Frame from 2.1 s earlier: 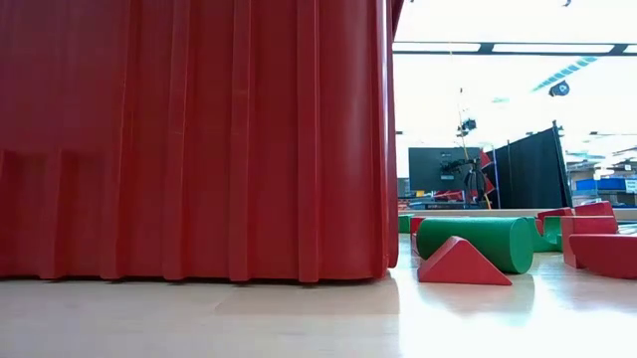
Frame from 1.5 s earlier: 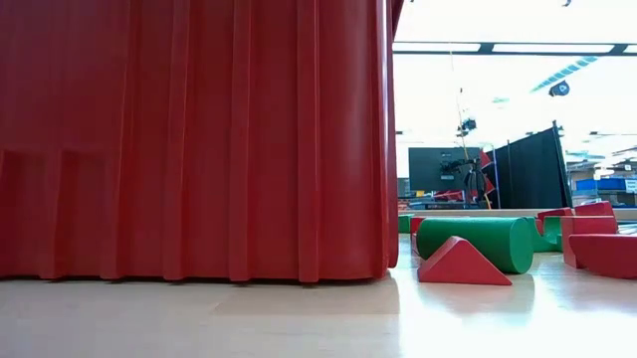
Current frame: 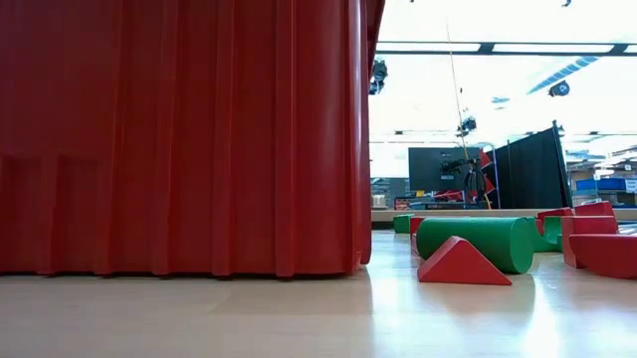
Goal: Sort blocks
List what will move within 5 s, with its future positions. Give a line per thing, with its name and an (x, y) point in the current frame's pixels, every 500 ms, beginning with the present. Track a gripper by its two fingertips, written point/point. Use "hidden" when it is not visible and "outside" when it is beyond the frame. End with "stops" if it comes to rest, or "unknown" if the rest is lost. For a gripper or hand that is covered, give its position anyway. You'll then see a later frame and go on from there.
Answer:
red plastic bin: (171, 124) (173, 124) (181, 124) (231, 141) (253, 149) (245, 149) (225, 149) (219, 149) stops
red triangular block: (461, 266) (461, 266) (461, 266) (550, 286) (602, 304) (605, 310) stops
green cylinder block: (475, 245) (475, 245) (475, 245) (544, 251) (592, 261) (598, 265) stops
flat red block: (438, 227) (438, 227) (438, 227) hidden hidden (518, 230) stops
flat red block: (438, 247) (438, 247) (438, 247) hidden hidden (518, 258) stops

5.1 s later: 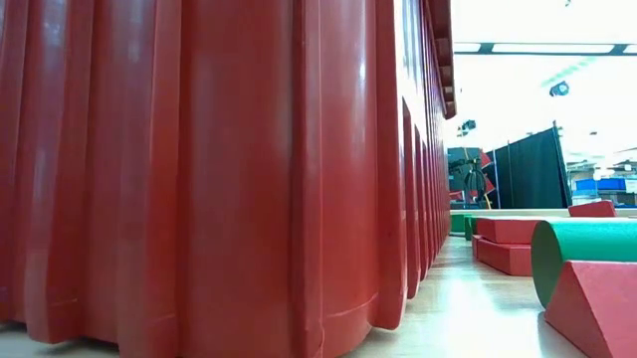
red plastic bin: (217, 149) (217, 149) (217, 149) (217, 149) (217, 149) (217, 149) (217, 149) (204, 142) (181, 130) (171, 127) (171, 127)
black robot gripper: outside outside outside outside outside outside outside outside (330, 72)/(336, 75) (320, 80)/(326, 83) (338, 56)/(343, 59)

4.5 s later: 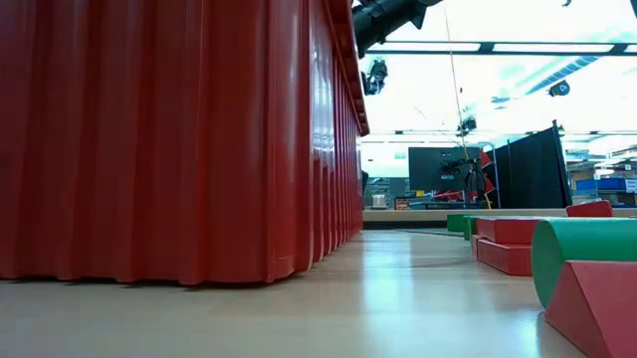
red plastic bin: (171, 127) (171, 127) (171, 127) (171, 127) (171, 127) (171, 127) (184, 134) (181, 124) (191, 114) (196, 105) (197, 107)
black robot gripper: (320, 80)/(326, 83) (338, 56)/(343, 59) (356, 54)/(361, 57) (364, 69)/(370, 73) (364, 87)/(371, 90) (363, 89)/(371, 93) (359, 88)/(366, 92) (358, 88)/(365, 92) stops

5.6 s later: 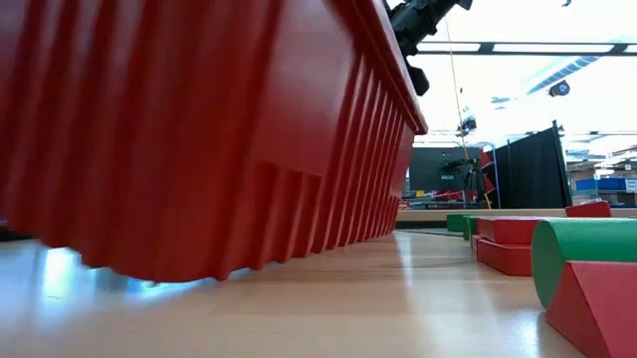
red plastic bin: (196, 117) (194, 127) (194, 130) (195, 131) (195, 131) (196, 130) (197, 129) (199, 128) (231, 126) (237, 125) (236, 125)
black robot gripper: (355, 91)/(362, 94) (364, 88)/(371, 91) (388, 67)/(394, 70) (411, 58)/(417, 62) (427, 64)/(433, 68) (423, 79)/(429, 83) (414, 97)/(421, 100) (406, 114)/(413, 117) outside outside outside

